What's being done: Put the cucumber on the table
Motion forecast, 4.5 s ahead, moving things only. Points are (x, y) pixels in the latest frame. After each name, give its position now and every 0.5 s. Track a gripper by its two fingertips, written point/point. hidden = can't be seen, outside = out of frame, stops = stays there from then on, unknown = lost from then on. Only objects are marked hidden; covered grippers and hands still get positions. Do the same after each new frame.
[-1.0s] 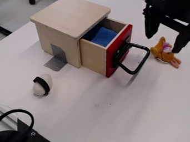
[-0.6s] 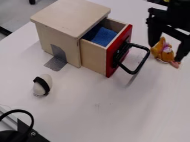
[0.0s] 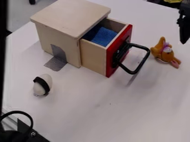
green toy cucumber: hidden hidden hidden hidden hidden (183, 71) (169, 104) (159, 107) (150, 110) (142, 112)
black robot gripper: (183, 43)/(189, 58) outside outside outside outside (175, 69)/(189, 78) (162, 100)/(178, 111) (152, 102)/(169, 114) (143, 104)/(160, 117) (135, 106)/(153, 119)

